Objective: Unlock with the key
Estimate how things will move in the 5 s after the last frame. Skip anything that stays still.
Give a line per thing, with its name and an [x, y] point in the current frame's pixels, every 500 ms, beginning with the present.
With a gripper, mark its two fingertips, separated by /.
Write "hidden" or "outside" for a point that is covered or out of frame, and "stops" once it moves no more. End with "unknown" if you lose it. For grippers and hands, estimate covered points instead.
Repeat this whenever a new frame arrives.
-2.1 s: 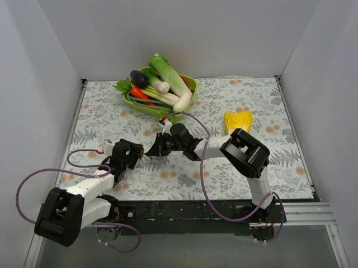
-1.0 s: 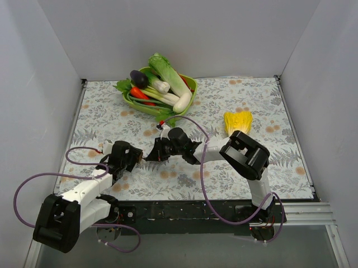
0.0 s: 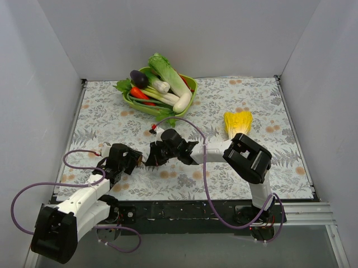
large brass padlock: [136, 159] [135, 160] [135, 160] [134, 160] [133, 152] [135, 146] [135, 149] stops
robot's left gripper: [136, 163]/[141, 153] [135, 164]/[140, 154] [134, 165]/[139, 155] [134, 166]/[139, 156] [137, 159]/[142, 150] [138, 154]/[143, 147] [138, 157]/[143, 148] stops
robot's right gripper: [146, 164]/[146, 164] [145, 165]/[145, 165] [142, 163]/[142, 163] [142, 164]/[142, 164] [143, 160]/[143, 160] [144, 156]/[144, 156] [145, 158]/[145, 158] [143, 157]/[145, 156] stops

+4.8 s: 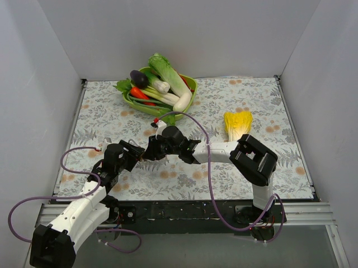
large brass padlock: [135, 150] [135, 150] [136, 148] [137, 145] [137, 141] [138, 135] [136, 133] [135, 135] [135, 137] stops
silver keys on ring: [142, 160] [142, 160] [143, 158] [144, 157] [145, 155] [144, 151] [144, 147] [145, 147] [143, 148] hidden hidden
robot's left gripper: [138, 158]/[143, 149] [137, 157]/[142, 148] [137, 158]/[142, 149] [138, 157]/[143, 148] [140, 149]/[145, 143] [140, 143]/[145, 138] [139, 140]/[144, 133] [138, 144]/[142, 135] stops
robot's right gripper: [143, 156]/[145, 155] [143, 156]/[145, 155] [143, 158]/[143, 158] [144, 157]/[144, 157] [145, 153]/[145, 153] [144, 148]/[144, 148] [144, 148]/[150, 144] [145, 154]/[153, 147] [141, 149]/[148, 142] [138, 147]/[144, 142] [138, 142]/[140, 141]

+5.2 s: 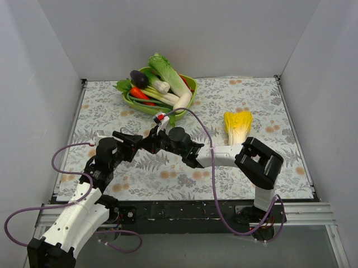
large brass padlock: [136, 138] [143, 137] [151, 134] [159, 132] [157, 136] [157, 137] [154, 138] [157, 140] [159, 142] [159, 148] [157, 151]
robot's left gripper: [138, 146]/[141, 136] [137, 146]/[143, 131] [139, 141]/[151, 133] [147, 139]/[154, 133] [149, 139]/[155, 133] [149, 137]/[155, 131] [150, 132]/[155, 128] [148, 138]/[153, 133] [148, 152]/[154, 143] [153, 144]/[158, 132] [156, 142]/[159, 134]
robot's right gripper: [139, 142]/[139, 142] [144, 142]/[146, 142] [166, 132]/[168, 132] [165, 137]/[166, 136] [162, 140]/[163, 139] [161, 142]/[162, 141] [158, 145]/[159, 144] [160, 147]/[161, 146] [163, 147]/[164, 146] [162, 153]/[164, 152] [162, 157]/[163, 156]

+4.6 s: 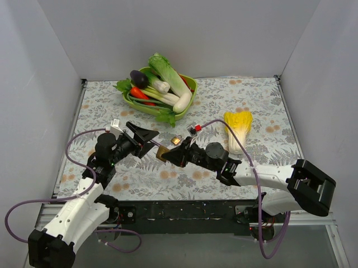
large brass padlock: [158, 150] [157, 151] [157, 156] [158, 161] [160, 168] [157, 171] stops
robot's left gripper: [154, 143]/[158, 132] [156, 141]/[159, 134] [155, 145]/[158, 141] [152, 151]/[155, 148] [148, 159]/[153, 155] [141, 162]/[152, 153] [135, 164]/[149, 153] [134, 168]/[148, 157] [137, 169]/[150, 159] [144, 166]/[152, 160] [146, 160]/[149, 159]
robot's right gripper: [162, 154]/[163, 153] [162, 157]/[163, 156] [161, 161]/[162, 160] [162, 166]/[163, 166] [164, 173]/[165, 173] [160, 176]/[161, 176] [153, 174]/[160, 174] [154, 174]/[164, 171] [163, 166]/[175, 161] [173, 164]/[185, 159] [177, 165]/[188, 160]

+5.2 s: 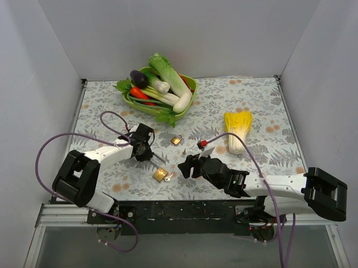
large brass padlock: [156, 170] [156, 162] [152, 155] [147, 151] stops
silver keys on ring: [168, 178] [168, 173] [159, 169] [152, 166] [149, 164] stops
robot's left gripper: [147, 158]/[149, 157] [150, 152]/[151, 152] [145, 144]/[147, 144] [144, 138]/[145, 139] [135, 131]/[153, 137] [135, 119]/[156, 122] [129, 122]/[149, 121] stops
robot's right gripper: [178, 165]/[190, 160] [182, 162]/[194, 158] [184, 162]/[196, 158] [187, 163]/[199, 159] [189, 163]/[202, 159] [173, 155]/[184, 149] [174, 159]/[181, 153] [179, 156]/[184, 152] [179, 155]/[184, 151] [180, 155]/[184, 152] [183, 153]/[183, 153]

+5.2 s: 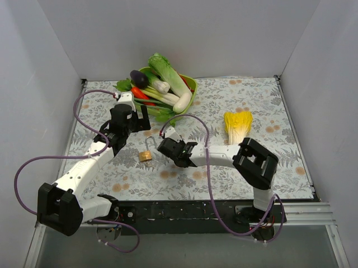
small silver key: hidden hidden [174, 139] [178, 135] [182, 132] [183, 132] [183, 132] [183, 136] [184, 154] [183, 172] [182, 176]
robot's left gripper: [128, 121]/[148, 119] [145, 120]/[162, 123] [171, 132]/[176, 140] [174, 138]/[177, 149] [176, 132]/[185, 142] [186, 134]/[192, 140] [187, 135]/[188, 136] [185, 138]/[186, 139] [185, 161]/[185, 162] [183, 180]/[183, 180] [182, 184]/[182, 184]
robot's right gripper: [184, 152]/[184, 152] [183, 132]/[183, 132] [175, 138]/[175, 138] [179, 133]/[179, 133] [183, 125]/[183, 125] [185, 128]/[185, 128] [185, 128]/[185, 128] [185, 130]/[185, 130] [189, 139]/[192, 136] [188, 165]/[188, 156] [183, 177]/[183, 170]

